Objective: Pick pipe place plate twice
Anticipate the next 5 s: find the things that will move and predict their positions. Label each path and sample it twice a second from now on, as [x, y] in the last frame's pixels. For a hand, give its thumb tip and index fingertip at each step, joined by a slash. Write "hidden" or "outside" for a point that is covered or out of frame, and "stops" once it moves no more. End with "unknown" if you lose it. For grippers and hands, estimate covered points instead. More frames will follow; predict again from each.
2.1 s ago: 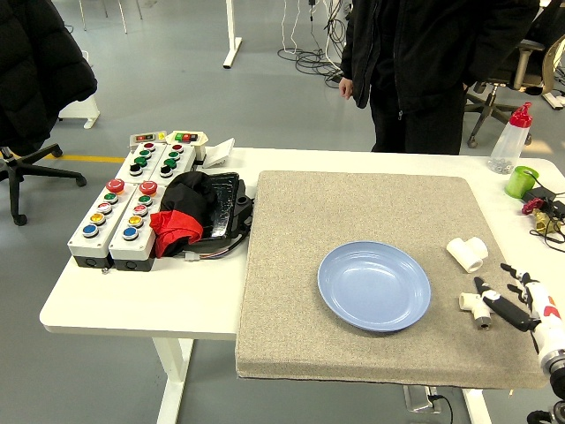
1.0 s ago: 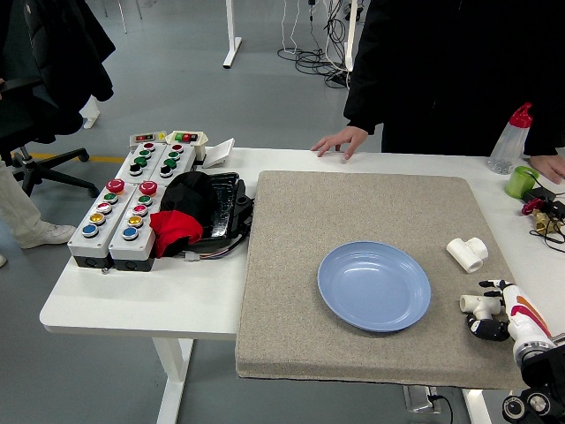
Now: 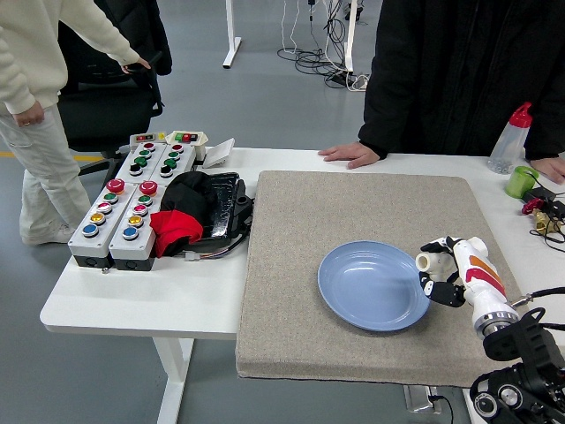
white pipe fitting with metal end: [434, 267] [377, 284] stops
black office chair with jacket: [104, 87] [138, 78] [156, 72] [162, 71] stops
five-fingered robot hand: [423, 275]/[421, 248] [367, 291]/[363, 262] [346, 266]/[373, 208] [466, 226]/[505, 179] [448, 251]/[480, 210] [452, 258]/[479, 221] [457, 266]/[476, 232] [463, 268]/[477, 235] [467, 271]/[479, 237] [470, 267]/[480, 233] [469, 262]/[477, 228]
human hand, black sleeve on the left: [348, 167]/[324, 159] [364, 168]/[339, 161] [364, 168]/[339, 161] [363, 169]/[338, 161] [364, 169]/[339, 161] [366, 153]/[345, 155] [371, 133]/[367, 140] [372, 142]/[368, 148] [371, 132]/[366, 140] [372, 138]/[369, 144] [380, 137]/[376, 143]
human hand, black sleeve on the right: [533, 165]/[561, 182] [533, 165]/[561, 182] [533, 165]/[561, 182] [533, 165]/[560, 183] [533, 165]/[561, 182] [552, 173]/[563, 176] [548, 166]/[563, 176] [541, 162]/[561, 178] stops
human hand, cream sleeve on the left: [42, 117]/[35, 124] [49, 114]/[43, 120] [29, 96]/[23, 103] [12, 85]/[2, 95] outside outside outside outside outside outside outside
human hand, cream sleeve on the right: [149, 67]/[129, 73] [186, 60]/[168, 69] [185, 54]/[176, 65] [108, 64]/[109, 72] [75, 61]/[77, 65] [45, 40]/[48, 42] outside outside [51, 53]/[57, 57] [55, 58]/[61, 62] [56, 59]/[62, 62]

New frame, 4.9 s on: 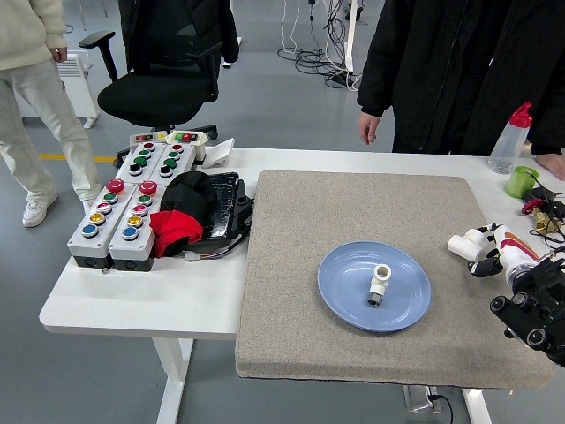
white pipe fitting with metal end: [380, 284] [380, 284] [380, 284] [380, 284] [380, 284] [379, 286] [379, 292] [378, 306] [379, 316] stops
white plastic tee pipe fitting: [469, 246] [465, 239] [454, 216] [411, 207] [372, 235] [358, 260] [353, 264] [352, 278] [352, 287] stops
blue round plate: [374, 286] [374, 286] [374, 286] [374, 286] [374, 286] [374, 288] [374, 296] [374, 310] [374, 321] stops
grey fabric-covered board: [381, 279] [381, 279] [381, 279] [381, 279] [381, 279] [382, 281] [383, 289] [383, 302] [383, 311] stops
five-fingered robot hand: [470, 263]/[478, 230] [467, 256]/[473, 223] [456, 234]/[462, 199] [416, 226]/[415, 187] [383, 251]/[369, 213] [370, 263]/[352, 224] [368, 261]/[357, 211] [379, 232]/[387, 179] [418, 193]/[413, 164] [441, 185]/[448, 161] [473, 193]/[486, 155]
human hand, black sleeve on the left: [374, 138]/[371, 144] [403, 135]/[397, 141] [352, 146]/[346, 153] [288, 150]/[295, 155] [268, 155]/[285, 156] [265, 158]/[283, 157] [268, 162]/[285, 160] [267, 170]/[284, 167] [265, 174]/[283, 171] [264, 175]/[283, 172] [296, 155]/[290, 156]
human hand, black sleeve on the right: [539, 162]/[562, 179] [547, 163]/[561, 178] [523, 156]/[540, 166] [475, 153]/[486, 158] [470, 154]/[491, 160] [470, 156]/[493, 161] [473, 160]/[496, 165] [477, 167]/[501, 172] [478, 170]/[502, 177] [484, 172]/[504, 178] [460, 150]/[467, 153]
human hand, cream sleeve on the right: [56, 58]/[62, 62] [56, 60]/[62, 64] [56, 62]/[61, 66] [56, 63]/[61, 66] [57, 63]/[62, 67] [57, 64]/[63, 68] [57, 64]/[63, 68] [57, 64]/[62, 67] [60, 64]/[64, 66] [46, 74]/[52, 78] outside

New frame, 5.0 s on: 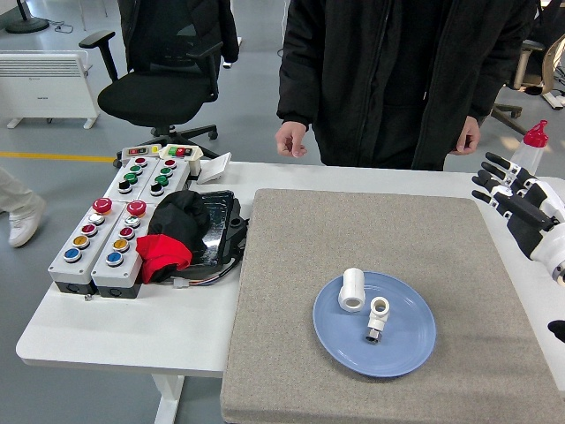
five-fingered robot hand: [473, 193]/[486, 155] [517, 209]/[536, 172] [532, 235]/[553, 199] [530, 240]/[551, 204] [532, 241]/[555, 207] [535, 240]/[559, 206] [536, 239]/[561, 204] [536, 237]/[561, 202] [535, 233]/[561, 199] [532, 229]/[559, 196] [531, 229]/[558, 195]
human hand, black sleeve on the left: [296, 155]/[290, 156] [281, 197]/[267, 191] [282, 196]/[267, 190] [282, 194]/[267, 188] [282, 191]/[267, 187] [282, 190]/[267, 187] [287, 180]/[280, 186] [292, 163]/[293, 172] [294, 154]/[298, 162] [294, 152]/[299, 163] [270, 163]/[283, 168]
human hand, black sleeve on the right: [460, 150]/[467, 153] [463, 203]/[482, 211] [460, 201]/[480, 208] [461, 200]/[479, 205] [462, 199]/[479, 205] [463, 200]/[480, 205] [462, 190]/[477, 201] [443, 176]/[455, 195] [435, 170]/[445, 191] [442, 163]/[446, 178] [447, 165]/[468, 179]

